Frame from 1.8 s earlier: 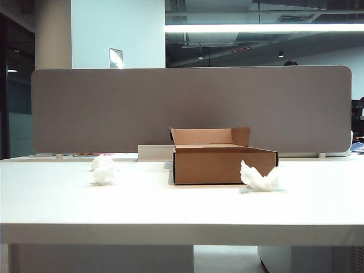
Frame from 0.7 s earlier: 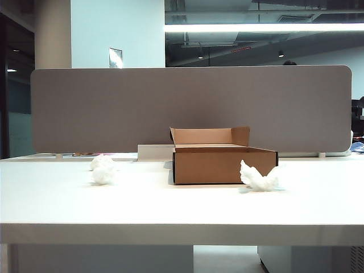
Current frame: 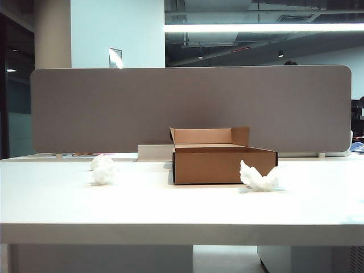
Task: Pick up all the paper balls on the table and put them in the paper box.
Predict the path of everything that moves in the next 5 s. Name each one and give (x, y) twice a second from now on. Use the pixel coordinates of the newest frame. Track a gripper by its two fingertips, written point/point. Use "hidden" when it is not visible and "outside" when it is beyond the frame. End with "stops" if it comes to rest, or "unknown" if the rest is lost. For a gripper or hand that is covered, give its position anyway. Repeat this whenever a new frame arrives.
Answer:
large crumpled white paper: (261, 177) (261, 177) (261, 177) (253, 178) (231, 155) (210, 123) (230, 151) (239, 168) stops
robot's left gripper: outside outside (19, 69)/(32, 65) (20, 71)/(33, 66) (20, 73)/(32, 68) (20, 73)/(32, 68) (20, 73)/(32, 68) (33, 65)/(45, 60) (82, 117)/(100, 110) (81, 158)/(109, 153) (96, 181)/(110, 183)
robot's right gripper: outside (336, 87)/(340, 88) (278, 144)/(311, 161) (256, 162)/(277, 174) (259, 164)/(260, 164) (228, 111)/(228, 112) (247, 118)/(250, 119) (232, 88)/(261, 104) (259, 60)/(286, 75) (271, 86)/(303, 107) (269, 85)/(300, 107)

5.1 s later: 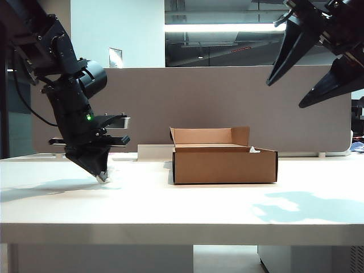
small white paper ball: (106, 175) (151, 116) (213, 109) hidden hidden hidden hidden hidden hidden hidden hidden
small white paper ball: (102, 163) (102, 163) (102, 163) (102, 163) (102, 163) (103, 162) (105, 154) (108, 143) (168, 97) (205, 142) (223, 161)
robot's left gripper: (103, 180)/(104, 181) (149, 120)/(150, 120) (213, 126)/(217, 126) (195, 128)/(226, 126) (141, 109)/(171, 111) (94, 141)/(123, 142) (92, 159)/(120, 161) (105, 147)/(107, 147) (160, 94)/(161, 94) (200, 120)/(225, 117) (188, 95)/(218, 87)
robot's right gripper: (269, 85)/(300, 106) (265, 78)/(294, 100) (263, 76)/(292, 97) (263, 76)/(292, 97) (263, 76)/(292, 97) (263, 76)/(293, 97) (264, 78)/(294, 99) (264, 79)/(294, 100) (264, 77)/(293, 98) (261, 73)/(290, 94) (278, 81)/(284, 86)

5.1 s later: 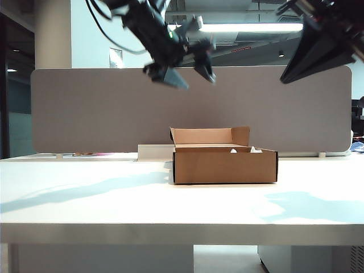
robot's left gripper: (188, 88)/(214, 81) (183, 72)/(187, 71) (174, 59)/(175, 58) (132, 18)/(134, 17) outside outside outside outside outside outside outside
robot's right gripper: (284, 80)/(285, 81) outside outside outside outside outside outside stops

